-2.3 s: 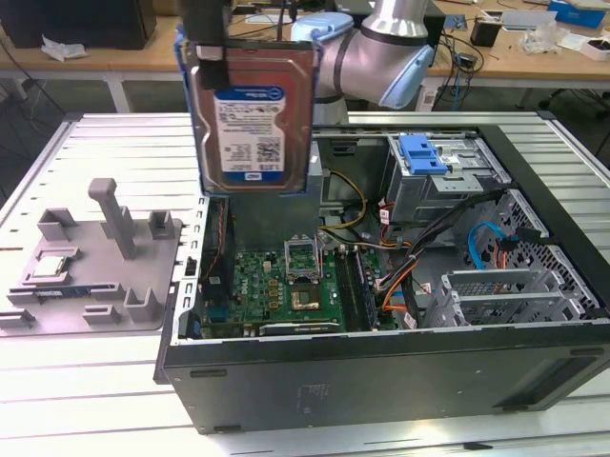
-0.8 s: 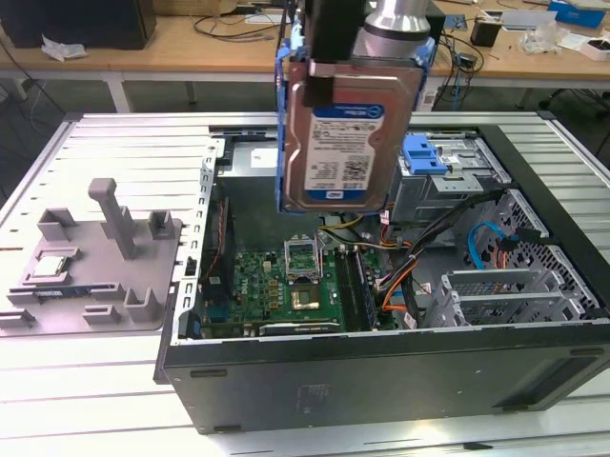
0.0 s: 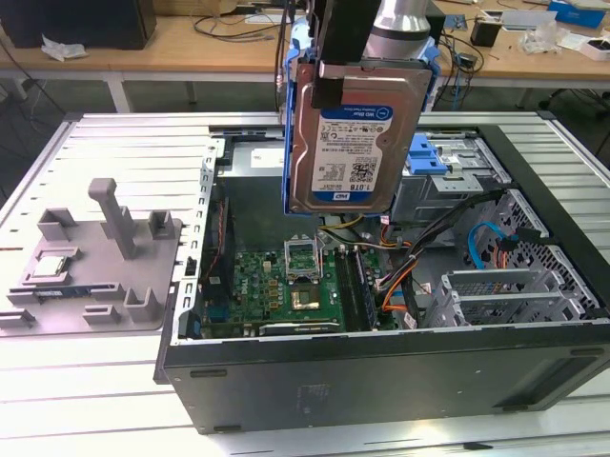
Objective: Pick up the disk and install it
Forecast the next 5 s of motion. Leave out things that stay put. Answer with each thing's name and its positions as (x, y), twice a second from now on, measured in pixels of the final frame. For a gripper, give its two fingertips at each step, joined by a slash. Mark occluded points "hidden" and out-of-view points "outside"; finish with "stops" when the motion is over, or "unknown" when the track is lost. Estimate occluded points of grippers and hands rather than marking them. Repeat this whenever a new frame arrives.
hard disk in blue caddy: (354, 136) (354, 136) (354, 136) (354, 136) (354, 136) (360, 140) (366, 144) (372, 148) (378, 152) (397, 159) (418, 164)
gripper: (332, 95)/(338, 111) (332, 95)/(338, 111) (333, 95)/(338, 111) (333, 95)/(338, 111) (333, 95)/(339, 111) (336, 96)/(341, 113) (340, 102)/(345, 120) (346, 106)/(353, 124) (356, 111)/(363, 130) (370, 116)/(377, 137) (393, 123)/(402, 144)

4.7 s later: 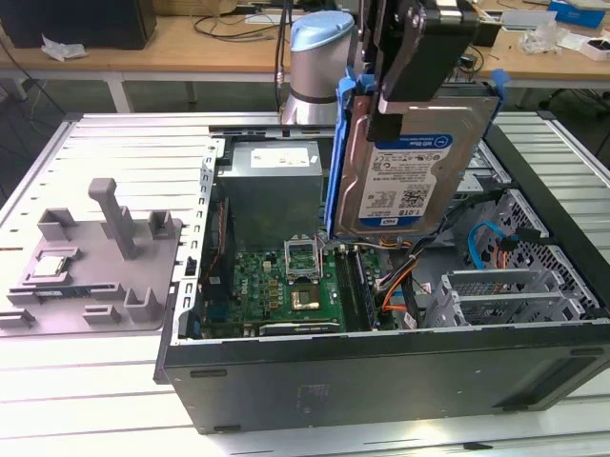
hard disk in blue caddy: (405, 162) (426, 166) (447, 170) (468, 173) (493, 178) (517, 180) (532, 183) (543, 185) (553, 188) (563, 191) (566, 192)
gripper: (379, 119)/(387, 140) (398, 123)/(408, 145) (428, 128)/(439, 150) (449, 131)/(462, 154) (480, 136)/(496, 159) (504, 138)/(520, 162) (521, 141)/(539, 164) (548, 146)/(568, 170) (558, 147)/(578, 171) stops

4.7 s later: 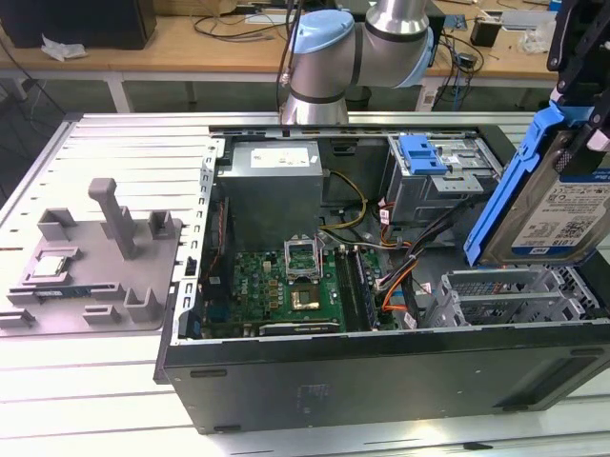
hard disk in blue caddy: (567, 192) (565, 192) (564, 192) (563, 192) (562, 192) (561, 191) (559, 190) (558, 189) (555, 191) stops
gripper: (559, 150)/(578, 174) (557, 150)/(576, 174) (555, 150)/(574, 174) (555, 150)/(574, 174) (554, 150)/(573, 174) (552, 149)/(571, 172) (550, 148)/(569, 171) (548, 147)/(567, 170) (546, 150)/(564, 174) stops

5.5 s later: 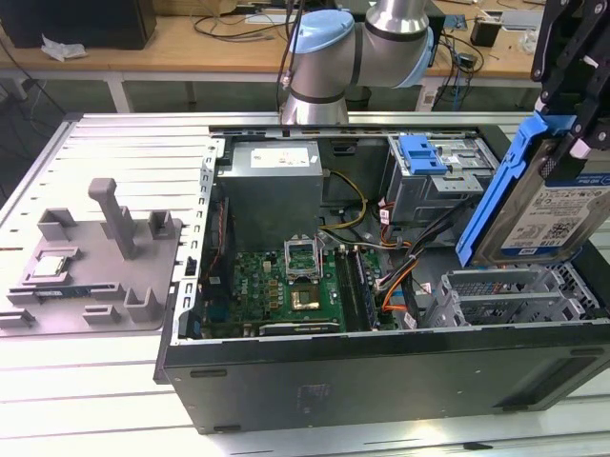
hard disk in blue caddy: (553, 197) (552, 198) (551, 200) (550, 202) (549, 204) (548, 206) (547, 208) (546, 210) (545, 213) (544, 215) (543, 217)
gripper: (544, 156)/(562, 179) (543, 157)/(561, 181) (542, 159)/(559, 183) (540, 161)/(558, 184) (539, 163)/(557, 186) (539, 165)/(557, 188) (538, 168)/(556, 191) (538, 170)/(555, 193) (536, 172)/(553, 196) (535, 175)/(552, 198) (533, 178)/(550, 202)

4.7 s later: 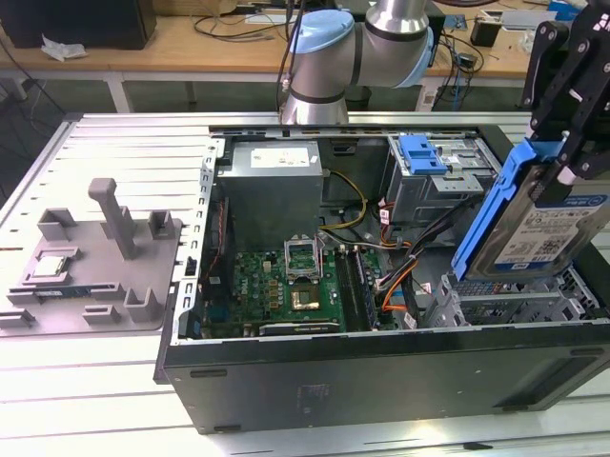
hard disk in blue caddy: (543, 216) (542, 218) (541, 221) (540, 223) (539, 225) (538, 227) (537, 228) (535, 231) (534, 234) (533, 236) (530, 240)
gripper: (534, 177)/(551, 200) (533, 179)/(549, 202) (532, 182)/(548, 205) (531, 185)/(547, 208) (531, 187)/(547, 210) (530, 189)/(546, 213) (529, 191)/(545, 215) (528, 194)/(544, 218) (526, 197)/(542, 220) (525, 200)/(540, 224) (522, 204)/(538, 227)

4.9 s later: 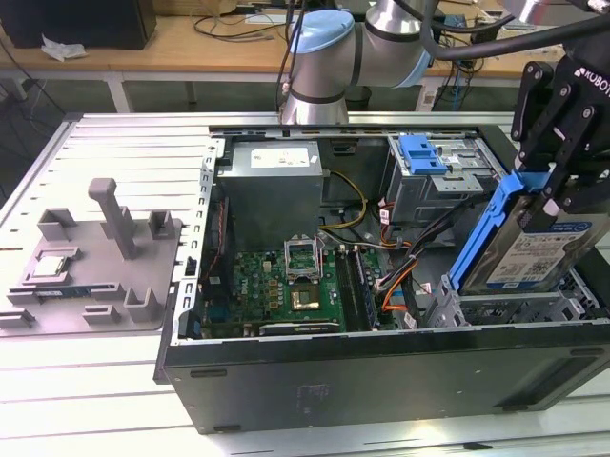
hard disk in blue caddy: (531, 239) (529, 243) (527, 247) (524, 251) (523, 254) (520, 258) (516, 265) (496, 296) (488, 310) stops
gripper: (523, 203)/(538, 227) (521, 206)/(536, 229) (517, 212)/(532, 235) (514, 217)/(528, 241) (512, 220)/(526, 243) (510, 224)/(524, 247) (509, 226)/(522, 249) stops

